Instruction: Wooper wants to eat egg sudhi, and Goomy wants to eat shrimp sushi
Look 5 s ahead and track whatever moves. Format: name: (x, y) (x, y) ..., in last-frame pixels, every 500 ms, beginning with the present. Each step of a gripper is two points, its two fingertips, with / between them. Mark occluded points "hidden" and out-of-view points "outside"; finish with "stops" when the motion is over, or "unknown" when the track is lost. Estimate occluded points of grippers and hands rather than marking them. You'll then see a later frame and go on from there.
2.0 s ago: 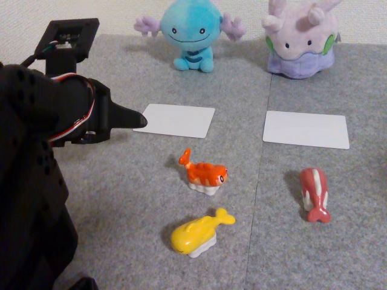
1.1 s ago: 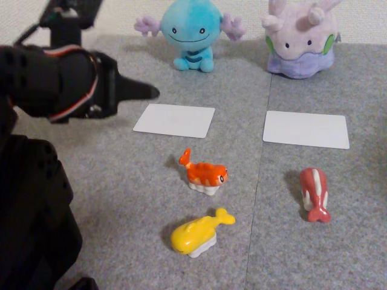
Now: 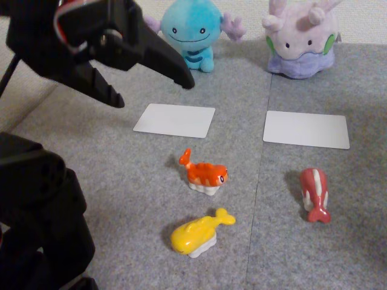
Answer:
yellow fish-shaped sushi toy: (198, 234) (198, 234) (198, 234) (198, 234) (198, 234) (190, 229) (177, 222) (156, 181) (124, 88) (136, 66) (154, 78)
gripper: (126, 110)/(172, 101) (153, 157)/(205, 159) (169, 184)/(220, 191) (165, 239)/(213, 254) (173, 238)/(202, 247) (177, 236)/(188, 240) (176, 233)/(179, 234) (162, 199)/(164, 200) (130, 97)/(132, 97) (133, 71)/(134, 72) (169, 90)/(171, 90)

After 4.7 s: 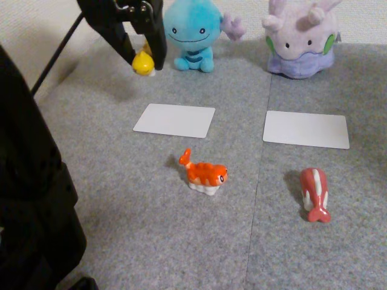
yellow fish-shaped sushi toy: (144, 62) (160, 88) (173, 110) stops
gripper: (142, 68)/(144, 68) (174, 101)/(176, 101) (167, 116)/(169, 116) (165, 118)/(192, 120) (146, 78)/(182, 78) (126, 35)/(172, 20) (158, 112)/(203, 96) (162, 145)/(199, 128) (179, 170)/(210, 155) (191, 193)/(219, 178) (201, 197)/(221, 186)

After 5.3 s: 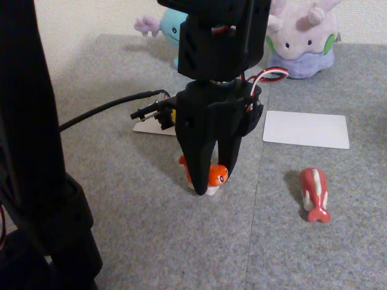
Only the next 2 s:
orange fish-shaped sushi toy: (204, 175) (198, 176) (181, 141) (186, 96) (201, 83)
gripper: (200, 197)/(210, 192) (195, 196)/(198, 194) (175, 164)/(178, 163) (181, 113)/(185, 112) (230, 83)/(233, 82)

